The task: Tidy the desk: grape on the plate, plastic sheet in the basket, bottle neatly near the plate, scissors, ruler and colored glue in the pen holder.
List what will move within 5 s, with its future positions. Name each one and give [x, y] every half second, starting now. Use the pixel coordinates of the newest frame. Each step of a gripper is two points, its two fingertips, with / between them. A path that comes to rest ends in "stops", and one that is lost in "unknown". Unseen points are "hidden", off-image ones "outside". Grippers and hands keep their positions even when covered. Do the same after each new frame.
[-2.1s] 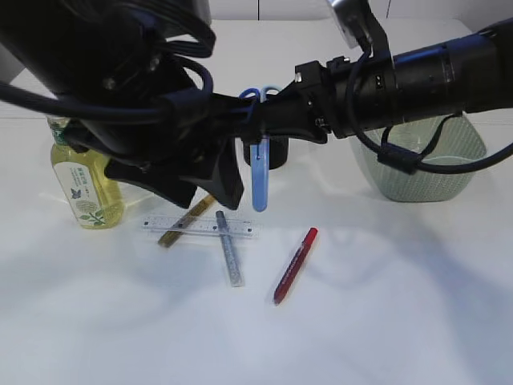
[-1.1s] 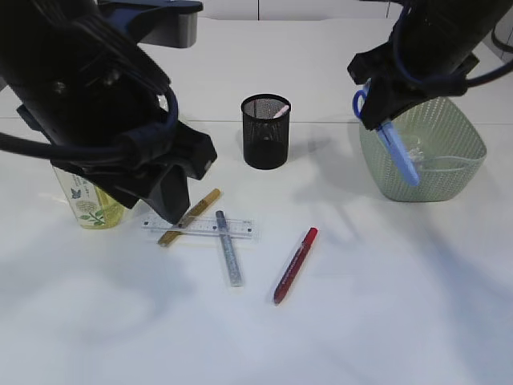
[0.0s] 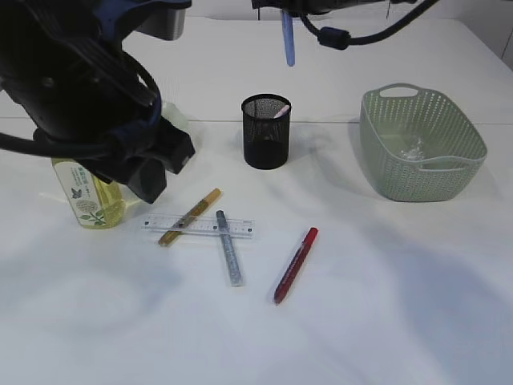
blue scissors: [286, 21] [268, 36] [261, 63] [261, 82] [262, 102] [264, 119] [266, 127] stops
robot's left gripper: [119, 174]/[153, 190] [111, 164]/[145, 181] [109, 157]/[143, 175] [110, 155]/[143, 173] [110, 155]/[143, 173] [108, 156]/[141, 174] [102, 150]/[136, 169] [94, 138]/[127, 158] [99, 145]/[131, 166] [90, 126]/[118, 152] [151, 144]/[165, 173]
robot's right gripper: outside [268, 20]/[273, 18] [259, 52]/[264, 50] [256, 63]/[261, 62] [257, 61]/[263, 59] [252, 67]/[271, 61] [258, 46]/[278, 40] [278, 78]/[301, 74] [282, 120]/[313, 112] [284, 118]/[320, 117] [341, 135]/[386, 135]

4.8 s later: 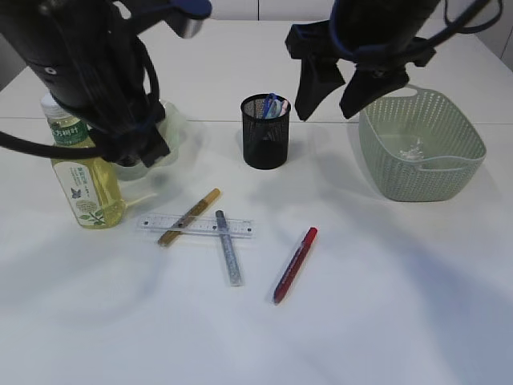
robot's left gripper: [121, 119]/[144, 147] [162, 159]/[172, 186] [181, 142]/[189, 166] [205, 217]/[201, 240] [206, 225]/[202, 248] [214, 192]/[211, 213] [206, 201]/[203, 218] [211, 201]/[208, 219] [214, 200]/[212, 217] [223, 196]/[223, 220] [215, 209]/[212, 236]
robot's right gripper: [301, 111]/[340, 111] [398, 177]/[447, 177] [491, 266]/outside [497, 269]/outside [503, 268]/outside [507, 267]/outside [507, 266]/outside [511, 265]/outside outside stops

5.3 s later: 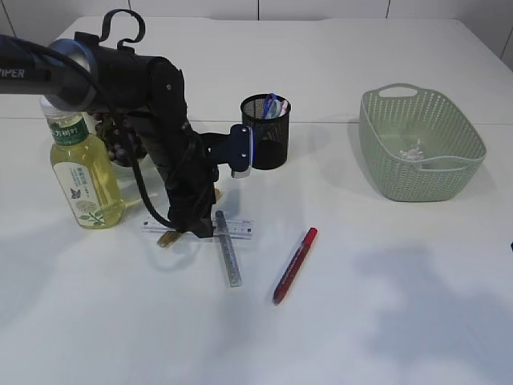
clear plastic ruler: [198, 226] [198, 226] [198, 226] [199, 227] [198, 228] [193, 227] [214, 205] [249, 168] [250, 117] [251, 59] [262, 48]
robot's left gripper: [214, 206]/[211, 234] [213, 212]/[210, 239] [213, 218]/[210, 245] [212, 224]/[210, 239] [211, 223]/[212, 238] [206, 218]/[209, 233] [223, 204]/[236, 210] [255, 169]/[271, 169] [252, 117]/[269, 118] [253, 21]/[270, 23] [269, 41]/[286, 44]

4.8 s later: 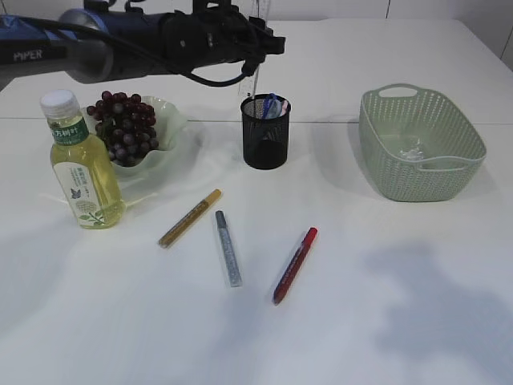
clear plastic ruler: [256, 47] [270, 50] [271, 54] [272, 56] [272, 56] [266, 106] [265, 116] stops
robot's left gripper: [259, 36]/[276, 39] [273, 46]/[290, 49] [275, 53]/[291, 57] [275, 52]/[291, 56] [275, 52]/[292, 56] [273, 52]/[293, 57] [271, 44]/[292, 50] [230, 55]/[252, 64] [181, 117]/[203, 128] [165, 154]/[185, 163] [169, 207]/[187, 216]
robot's right gripper: outside outside outside outside outside outside outside outside outside [503, 263]/outside [504, 264]/outside

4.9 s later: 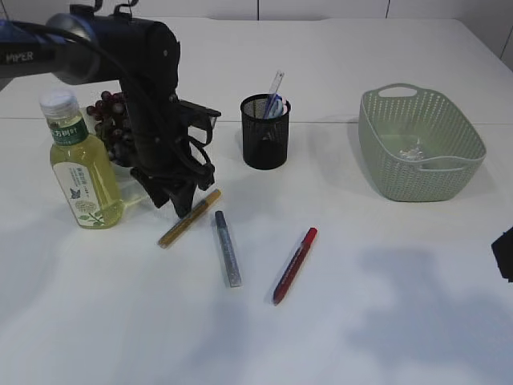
gold glitter glue pen: [190, 218] [190, 218] [190, 218] [190, 219] [190, 219] [189, 219] [186, 217] [188, 203] [191, 153] [201, 74] [246, 47]
robot's left gripper: [168, 202]/[187, 211] [173, 213]/[190, 221] [183, 210]/[199, 217] [183, 220]/[199, 226] [183, 225]/[198, 231] [182, 226]/[192, 231] [183, 228]/[187, 229] [183, 214]/[186, 215] [189, 178]/[193, 179] [205, 95]/[209, 96] [251, 70]/[255, 71]
robot's right gripper: [503, 263]/outside [504, 264]/outside [504, 264]/outside [504, 264]/outside [504, 264]/outside [504, 264]/outside [504, 264]/outside [505, 265]/outside [505, 265]/outside [511, 263]/outside outside

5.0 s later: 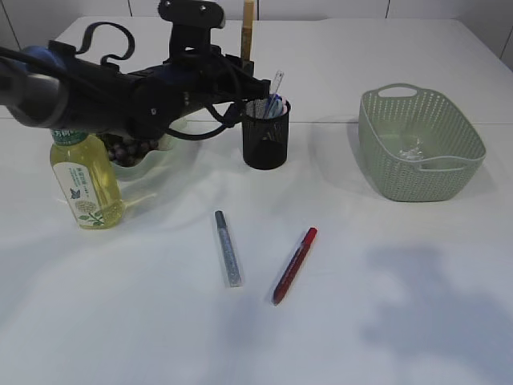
gold glitter glue pen: [246, 47] [262, 53] [265, 58] [267, 63] [269, 68] [269, 92] [265, 123] [264, 128] stops
robot's left gripper: [251, 70]/[255, 71] [269, 69]/[272, 70] [278, 63]/[282, 64] [277, 76]/[280, 77] [275, 81]/[280, 82] [273, 85]/[281, 88] [271, 88]/[281, 91] [253, 69]/[266, 71] [198, 151]/[215, 150] [220, 223]/[241, 220] [220, 245]/[241, 240]

